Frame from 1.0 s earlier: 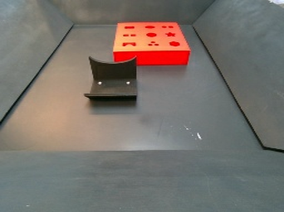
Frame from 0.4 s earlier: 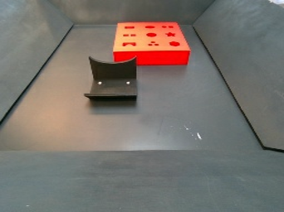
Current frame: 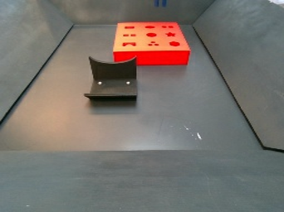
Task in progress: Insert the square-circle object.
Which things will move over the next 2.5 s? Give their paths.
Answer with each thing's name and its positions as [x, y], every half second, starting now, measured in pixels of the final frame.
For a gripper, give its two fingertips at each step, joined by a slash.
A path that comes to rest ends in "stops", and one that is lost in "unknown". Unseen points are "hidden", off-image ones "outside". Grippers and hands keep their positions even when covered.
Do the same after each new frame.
blue two-pronged square-circle peg: [160, 1] [164, 6] [169, 11] [170, 15] [170, 19] [170, 22]
robot gripper: outside [157, 1]/[172, 1] [162, 8]/[177, 7] [164, 14]/[178, 13] [164, 19]/[178, 19] [164, 23]/[177, 22]

